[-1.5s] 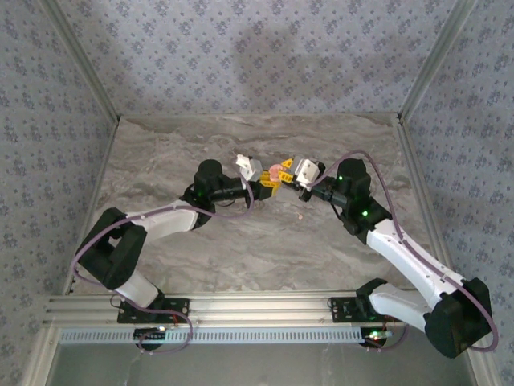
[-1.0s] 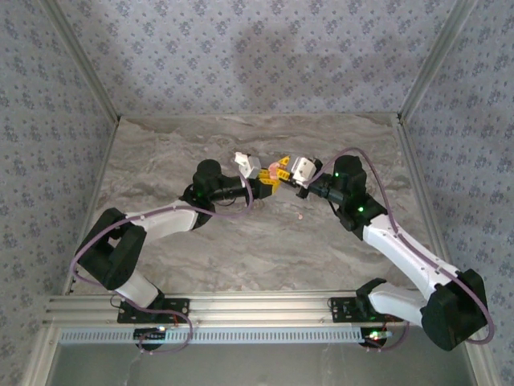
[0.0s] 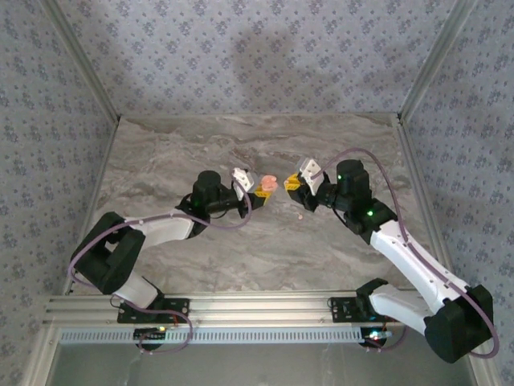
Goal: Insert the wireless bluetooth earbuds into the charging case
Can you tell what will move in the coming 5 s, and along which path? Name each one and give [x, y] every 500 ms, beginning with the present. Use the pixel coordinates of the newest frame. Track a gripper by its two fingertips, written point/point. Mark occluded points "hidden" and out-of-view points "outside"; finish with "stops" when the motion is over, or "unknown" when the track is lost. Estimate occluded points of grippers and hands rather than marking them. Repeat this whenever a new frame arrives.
pink charging case: [269, 183] [264, 184] [260, 184] [257, 183] [256, 182] [254, 181] [254, 181] [254, 181] [253, 180] [251, 177] [255, 175]
pink earbud: [297, 250] hidden hidden hidden [297, 250] [297, 250] [297, 250] [298, 250] [297, 244] [292, 220] hidden
robot's left gripper: [268, 189]/[270, 193] [259, 191]/[261, 195] [257, 190]/[259, 193] [255, 188]/[257, 192] [255, 189]/[257, 192] [253, 187]/[255, 190] [253, 187]/[255, 190] [253, 187]/[255, 190] [251, 186]/[254, 189] [251, 183]/[253, 187] [255, 180]/[257, 184]
robot's right gripper: [286, 185]/[288, 181] [292, 219]/[295, 217] [297, 239]/[301, 238] [297, 246]/[302, 244] [294, 238]/[306, 238] [302, 248]/[313, 253] [293, 243]/[304, 248] [295, 245]/[302, 249] [296, 244]/[301, 246] [292, 215]/[296, 217] [277, 171]/[281, 171]

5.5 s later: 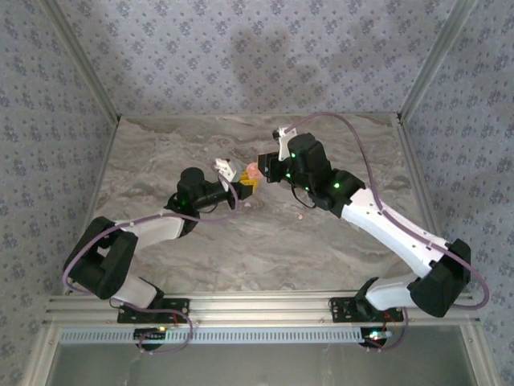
robot's right gripper: [260, 158]/[265, 157] [254, 163]/[259, 162] [254, 167]/[259, 166] [255, 169]/[259, 167] [254, 170]/[258, 168] [253, 174]/[258, 172] [250, 178]/[263, 171] [260, 172]/[272, 170] [266, 176]/[273, 178] [263, 176]/[266, 177] [261, 177]/[263, 177]

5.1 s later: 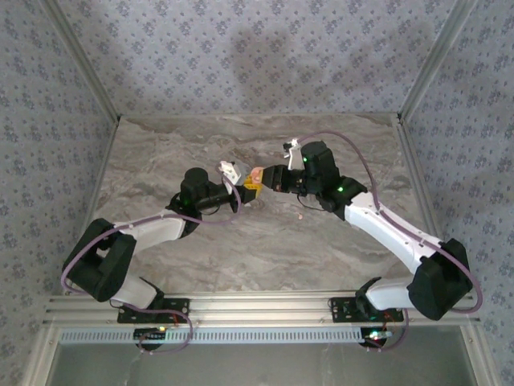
robot's right gripper: [260, 177]/[262, 177] [258, 178]/[263, 179] [265, 178]/[271, 179] [296, 208]/[305, 211] [293, 212]/[305, 216] [286, 204]/[298, 207] [286, 208]/[296, 210] [283, 214]/[292, 215] [286, 217]/[296, 218] [294, 219]/[306, 222] [289, 220]/[302, 224]

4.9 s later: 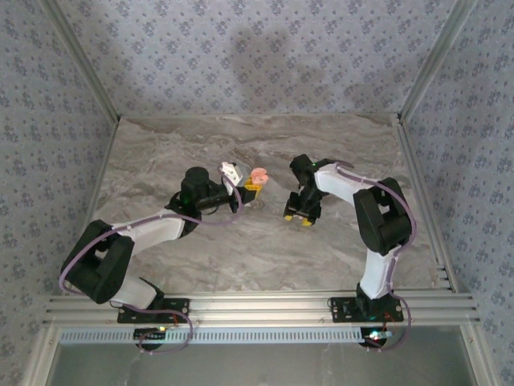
pink charging case: [259, 177] [259, 178] [259, 178] [259, 178] [259, 178] [259, 178] [260, 179] [261, 181] [261, 182] [262, 182] [268, 184]
pink earbud: [259, 178] [259, 179] [259, 179] [259, 179] [259, 179] [259, 179] [260, 180] [261, 182] [261, 183] [262, 183] [268, 184]
robot's left gripper: [259, 183]/[261, 186] [258, 184]/[260, 188] [258, 184]/[260, 188] [258, 184]/[260, 188] [258, 184]/[260, 188] [258, 184]/[260, 188] [260, 186]/[262, 190] [260, 188]/[262, 191] [260, 188]/[262, 191] [260, 188]/[262, 191] [266, 193]/[268, 196]
robot's right gripper: [290, 219]/[302, 223] [290, 217]/[302, 221] [290, 211]/[302, 214] [292, 209]/[303, 212] [294, 212]/[303, 214] [294, 211]/[301, 212] [295, 208]/[301, 209] [294, 209]/[303, 211] [295, 211]/[303, 213] [297, 212]/[302, 212] [296, 198]/[301, 199]

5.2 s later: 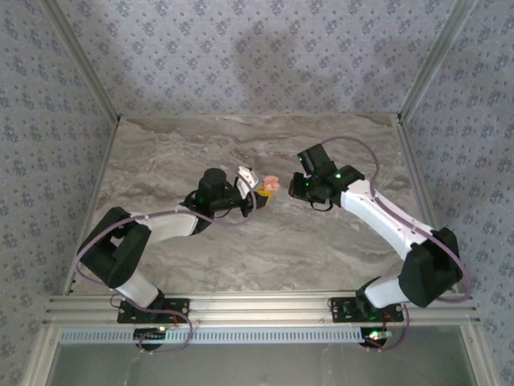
robot's right gripper: [294, 190]/[299, 192] [288, 180]/[293, 181] [283, 171]/[289, 172] [279, 175]/[284, 176] [277, 177]/[283, 177] [273, 177]/[283, 177] [285, 169]/[294, 171] [285, 174]/[292, 177] [282, 175]/[288, 178] [281, 176]/[286, 179] [282, 180]/[289, 183]

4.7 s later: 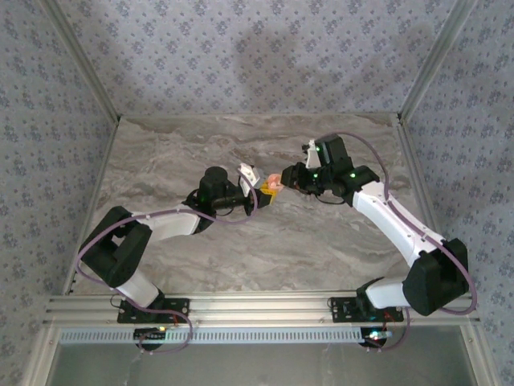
pink charging case: [275, 182] [275, 182] [277, 186] [279, 189] [280, 190] [281, 191] [282, 190] [284, 191] [284, 192] [281, 186] [275, 191]
pink earbud: [275, 183] [275, 183] [277, 187] [279, 190] [280, 191] [281, 192] [283, 191] hidden hidden hidden hidden
pink earbud: [278, 184] [278, 184] [280, 188] [283, 191] [283, 193] [284, 194] [285, 193] hidden hidden hidden hidden
robot's left gripper: [275, 189]/[276, 192] [275, 187]/[276, 190] [276, 192]/[278, 195] [279, 194]/[280, 199] [279, 195]/[280, 199] [280, 194]/[281, 198] [281, 194]/[282, 198] [283, 194]/[284, 198] [285, 196]/[286, 200] [280, 188]/[282, 191] [274, 205]/[277, 205]
robot's right gripper: [281, 180]/[286, 183] [282, 170]/[291, 172] [290, 176]/[300, 165] [285, 203]/[289, 179] [284, 206]/[286, 183] [292, 217]/[294, 196] [293, 207]/[299, 185] [286, 205]/[288, 184] [288, 207]/[291, 188] [297, 189]/[311, 177] [306, 192]/[322, 195]

